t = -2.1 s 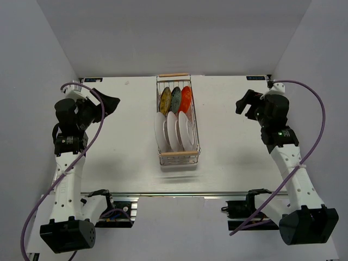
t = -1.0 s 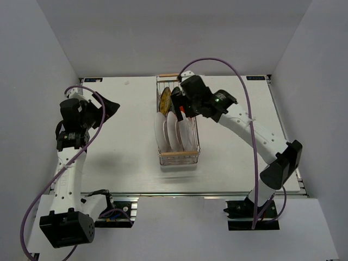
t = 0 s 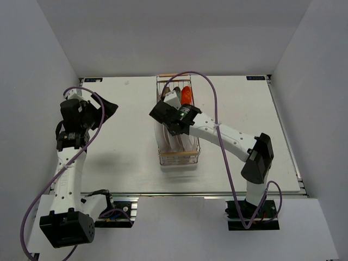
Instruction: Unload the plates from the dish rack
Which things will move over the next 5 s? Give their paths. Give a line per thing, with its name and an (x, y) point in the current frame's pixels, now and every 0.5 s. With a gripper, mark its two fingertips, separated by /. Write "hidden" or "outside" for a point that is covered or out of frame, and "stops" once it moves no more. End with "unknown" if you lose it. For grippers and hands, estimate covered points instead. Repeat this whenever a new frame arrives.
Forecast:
white plate with red characters: (186, 131) (185, 131) (183, 128) (188, 119) (223, 94) (236, 114) (231, 125) (233, 128) stops
robot's left gripper: (104, 116)/(116, 105) (105, 116)/(117, 106) (105, 117)/(117, 106) (105, 117)/(118, 106) (106, 117)/(119, 107) (109, 118)/(121, 108) stops
robot's right gripper: (179, 128)/(187, 125) (185, 125)/(189, 124) (189, 119)/(190, 119) (186, 108)/(187, 108) (232, 80)/(233, 80) (249, 117)/(250, 117) (241, 128)/(242, 129) (243, 126)/(248, 133) (247, 108)/(261, 116) (182, 103)/(200, 99) (161, 123)/(179, 115)

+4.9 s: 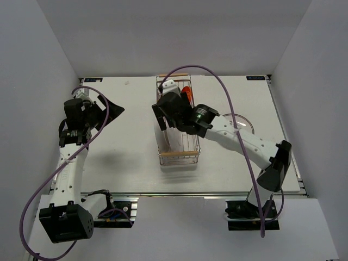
white plate with green and red rim: (174, 132) (174, 132) (174, 132) (174, 131) (174, 123) (210, 96) (238, 98) (240, 122) (238, 126) (238, 131) (237, 130)
robot's left gripper: (111, 118)/(123, 109) (109, 119)/(122, 109) (106, 124)/(119, 113) (105, 125)/(118, 114) (105, 125)/(118, 114) (105, 125)/(118, 114) (105, 125)/(118, 114) (105, 124)/(118, 113) (106, 123)/(119, 113) stops
robot's right gripper: (163, 119)/(181, 112) (168, 127)/(182, 121) (170, 129)/(179, 126) (176, 126)/(179, 125) (176, 116)/(179, 116) (210, 90)/(212, 90) (247, 97)/(249, 98) (248, 121)/(250, 122) (246, 124)/(249, 126) (244, 127)/(255, 137) (244, 128)/(257, 137)

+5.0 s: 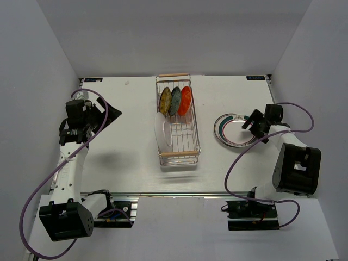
robot's right gripper: (244, 128)/(257, 137) (249, 128)/(263, 137) (210, 102)/(227, 102) (155, 130)/(171, 120) (154, 132)/(171, 123) (160, 128)/(177, 122) (162, 126)/(173, 123) (165, 127)/(172, 125) (164, 127)/(171, 124) (156, 126)/(168, 122) (165, 121)/(168, 120)

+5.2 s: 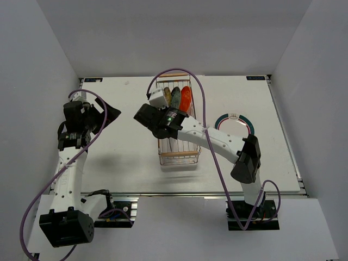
white plate with red characters: (168, 130) (169, 120) (209, 105) (236, 111) (238, 125) (236, 128) (234, 129) stops
robot's left gripper: (107, 121)/(119, 111) (107, 121)/(119, 111) (106, 122)/(119, 111) (106, 122)/(119, 112) (110, 119)/(122, 110) (114, 120)/(126, 111) (126, 105)/(138, 98) (153, 82)/(168, 80) (160, 92)/(174, 91) (164, 95)/(176, 95) (168, 94)/(172, 94)
robot's right gripper: (168, 120)/(170, 119) (172, 109)/(173, 109) (219, 90)/(220, 90) (259, 108)/(259, 109) (252, 123)/(253, 123) (243, 123)/(255, 133) (241, 126)/(254, 134) (260, 119)/(273, 131) (260, 126)/(273, 136) stops

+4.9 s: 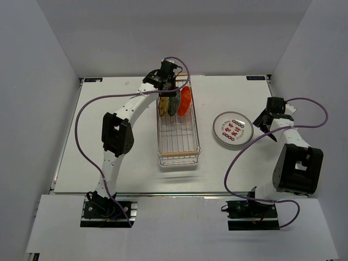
small yellow plate: (165, 101) (165, 101) (164, 88) (134, 92) (112, 123) (109, 129) (109, 131) (110, 131) hidden (110, 131) (110, 131)
robot's left gripper: (168, 95)/(173, 95) (169, 94)/(170, 94) (170, 80)/(171, 80) (132, 77)/(134, 77) (113, 115)/(114, 115) (112, 121)/(114, 120) (110, 120)/(121, 116) (125, 97)/(142, 92) (169, 88)/(186, 89) (169, 90)/(183, 91) (174, 95)/(181, 95)
robot's right gripper: (260, 127)/(274, 138) (260, 128)/(274, 138) (260, 128)/(274, 139) (260, 129)/(274, 140) (260, 128)/(275, 138) (261, 129)/(275, 139) (261, 129)/(275, 139) (260, 123)/(274, 133) (251, 111)/(266, 118) stops

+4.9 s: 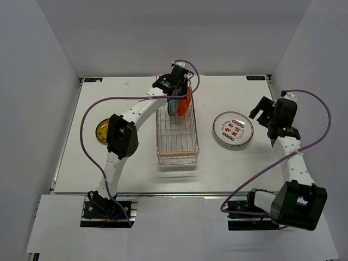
small blue-green plate: (175, 101) (174, 101) (174, 93) hidden (111, 122) (111, 125) (110, 129) stops
robot's left gripper: (173, 95)/(183, 95) (178, 95)/(180, 95) (178, 89)/(179, 89) (155, 74)/(156, 74) (118, 110)/(119, 110) (115, 116)/(116, 115) (110, 120)/(121, 117) (110, 115)/(125, 110) (161, 81)/(178, 80) (182, 91)/(197, 93) (181, 94)/(193, 95)
robot's right gripper: (253, 111)/(268, 119) (253, 113)/(268, 121) (253, 112)/(268, 121) (253, 112)/(268, 120) (252, 112)/(267, 121) (251, 114)/(266, 122) (251, 114)/(266, 123) (251, 116)/(266, 125) (252, 118)/(267, 127) (253, 120)/(268, 129) (253, 122)/(268, 131)

